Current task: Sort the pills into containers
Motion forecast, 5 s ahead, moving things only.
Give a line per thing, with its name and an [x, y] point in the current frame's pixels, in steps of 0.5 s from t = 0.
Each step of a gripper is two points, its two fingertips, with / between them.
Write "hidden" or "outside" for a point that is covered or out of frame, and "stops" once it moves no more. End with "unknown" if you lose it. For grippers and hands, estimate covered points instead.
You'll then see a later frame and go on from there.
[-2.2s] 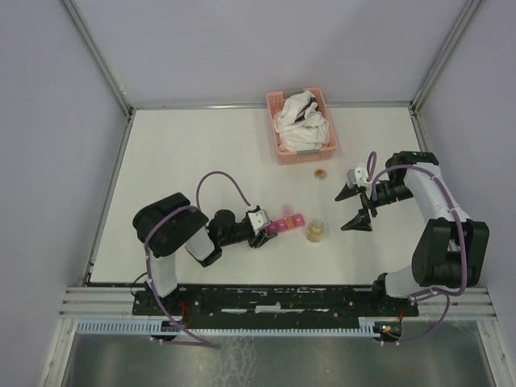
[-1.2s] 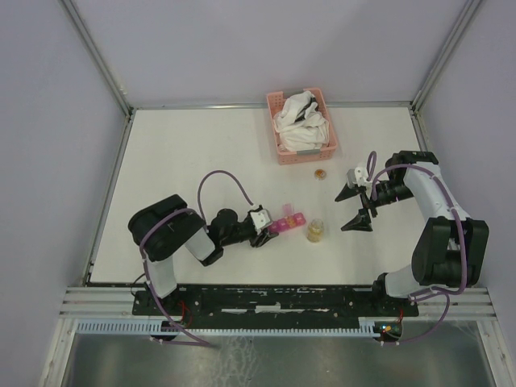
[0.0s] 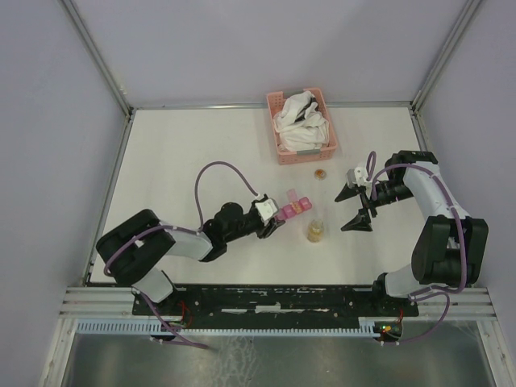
pink pill organizer: [292, 210] [302, 213] [305, 213] stops
robot's left gripper: [279, 211]/[285, 222] [287, 213]/[294, 224] [290, 214]/[296, 225] [292, 213]/[299, 225] stops

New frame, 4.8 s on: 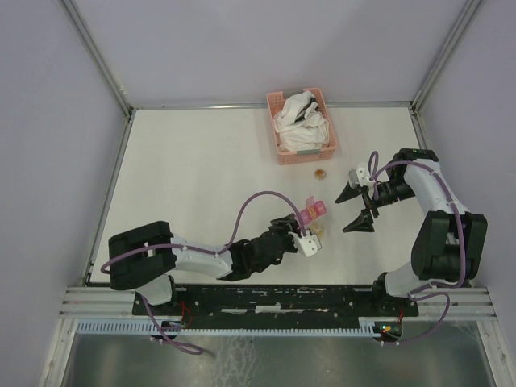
pink pill organizer: [308, 214] [309, 214] [310, 215] [309, 215] [309, 214] [297, 213] [289, 215] [284, 218] [280, 220] stops
small yellow pill: hidden hidden hidden hidden [329, 268] [334, 274] [337, 278] stops
robot's left gripper: [294, 215]/[300, 227] [295, 215]/[300, 226] [296, 216]/[301, 227] [295, 216]/[300, 227] [295, 215]/[300, 226] [284, 214]/[291, 224] [275, 217]/[283, 227] [271, 224]/[278, 234] [266, 225]/[274, 233] [262, 220]/[277, 235] [261, 219]/[277, 234]

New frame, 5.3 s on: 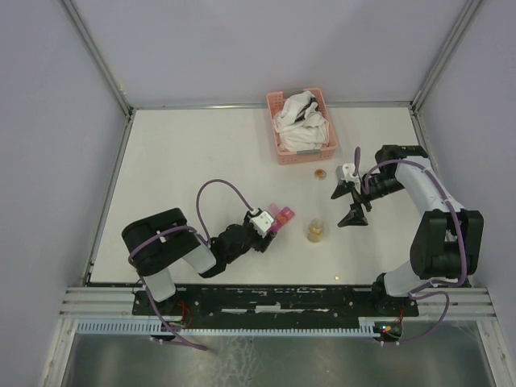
robot's right gripper: [338, 225]/[331, 199] [333, 217]/[326, 192] [307, 205]/[301, 183] [292, 205]/[284, 188] [280, 213]/[271, 198] [278, 216]/[273, 210] [286, 221]/[281, 215] [282, 217]/[282, 216] [275, 207]/[275, 207] [280, 217]/[280, 217] [283, 220]/[283, 220]

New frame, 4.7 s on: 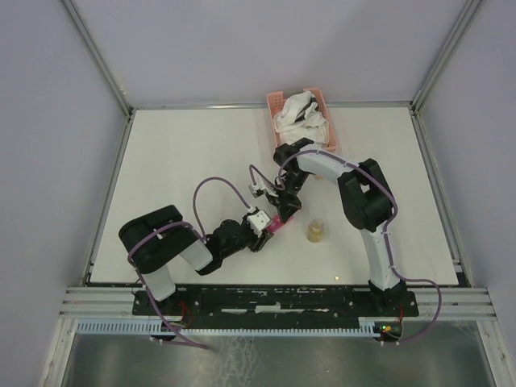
robot's left gripper: [266, 225]/[273, 234] [266, 225]/[273, 234] [265, 225]/[273, 234] [265, 226]/[272, 235] [262, 217]/[276, 234] [261, 208]/[277, 226] [259, 211]/[275, 229] [258, 212]/[274, 230] [260, 213]/[275, 232] [262, 214]/[276, 232] [272, 222]/[284, 242]
robot's right gripper: [283, 222]/[283, 222] [283, 221]/[283, 221] [282, 224]/[282, 224] [279, 215]/[279, 215] [292, 202]/[292, 198] [326, 198]/[324, 174] [328, 187]/[321, 166] [325, 186]/[320, 167] [323, 185]/[319, 170] [321, 185]/[319, 171] [319, 184]/[318, 175]

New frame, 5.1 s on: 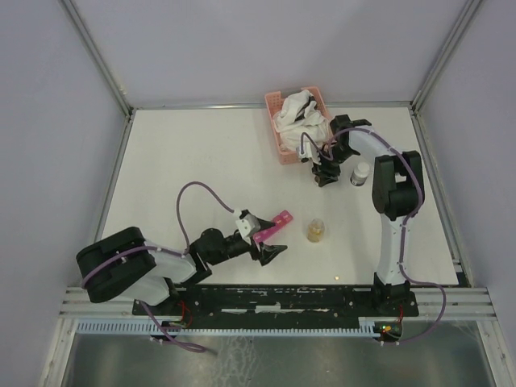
clear pill bottle: [315, 231] [315, 231] [315, 231] [315, 231] [313, 231] [311, 232] [314, 241] [314, 240] [314, 240] [313, 240] [309, 239]
orange bottle cap: [318, 177] [323, 202] [324, 214] [322, 214] [322, 215] [324, 216] [326, 219] [320, 227] [318, 229] stops
robot's left gripper: [276, 224]/[287, 245] [294, 219]/[307, 241] [304, 216]/[317, 237] [308, 221]/[320, 242] [312, 220]/[324, 237] [310, 226]/[318, 239] [318, 238]/[321, 253] [317, 239]/[321, 254] [315, 240]/[319, 255] stops
robot's right gripper: [320, 185]/[318, 176] [325, 206]/[320, 195] [325, 222]/[319, 211] [323, 223]/[317, 212] [323, 222]/[318, 212] [326, 224]/[320, 214] [328, 227]/[320, 216] [324, 235]/[315, 224] [321, 238]/[312, 228] stops

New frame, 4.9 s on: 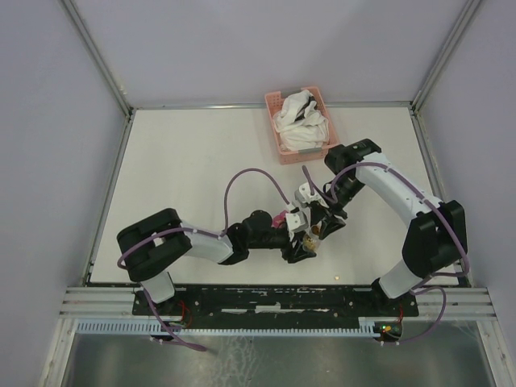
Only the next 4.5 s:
clear pill bottle: [310, 240] [305, 235] [302, 231] [304, 228] [306, 229] [306, 233] [306, 234] [304, 231] [302, 228] [300, 225]
orange bottle cap: [315, 230] [311, 223] hidden [310, 216] [311, 220] [311, 225] [311, 227] hidden hidden hidden
robot's left gripper: [312, 240]/[316, 254] [306, 233]/[312, 247] [299, 225]/[307, 238] [305, 222]/[313, 235] [306, 229]/[312, 244] [308, 234]/[312, 249] [309, 234]/[312, 250] [306, 235]/[310, 250] [293, 223]/[302, 236] [299, 219]/[308, 232]
robot's right gripper: [319, 237]/[312, 227] [313, 232]/[309, 222] [304, 222]/[307, 214] [302, 213]/[310, 194] [325, 224]/[314, 196] [318, 236]/[302, 216] [315, 236]/[304, 223] [312, 236]/[304, 224] [299, 222]/[301, 211] [299, 209]/[307, 194]

